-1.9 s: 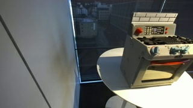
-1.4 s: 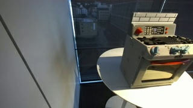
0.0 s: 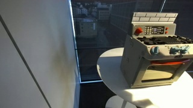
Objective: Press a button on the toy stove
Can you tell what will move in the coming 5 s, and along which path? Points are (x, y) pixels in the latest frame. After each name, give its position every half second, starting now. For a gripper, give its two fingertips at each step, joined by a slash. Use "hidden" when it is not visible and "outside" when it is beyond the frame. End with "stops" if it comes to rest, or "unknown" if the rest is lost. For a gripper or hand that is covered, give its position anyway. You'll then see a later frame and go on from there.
black robot gripper: outside outside outside outside outside outside (181, 27)/(192, 29) (176, 27)/(192, 29) (174, 28)/(189, 30) stops

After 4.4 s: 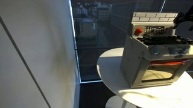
black robot gripper: (174, 29)/(190, 30) (173, 28)/(189, 30) (172, 28)/(188, 30) (171, 29)/(186, 30) (171, 29)/(186, 31) (170, 29)/(185, 31) (169, 29)/(184, 31) (169, 29)/(184, 31) (168, 30)/(183, 32) stops

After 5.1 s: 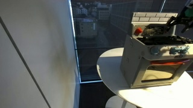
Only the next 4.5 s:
black robot gripper: (167, 31)/(182, 32) (166, 30)/(181, 32) (167, 29)/(182, 31) (168, 29)/(183, 31) (168, 29)/(183, 31) (167, 29)/(183, 31) (167, 29)/(182, 30) (170, 29)/(185, 31) (173, 30)/(189, 32) (176, 31)/(192, 32)

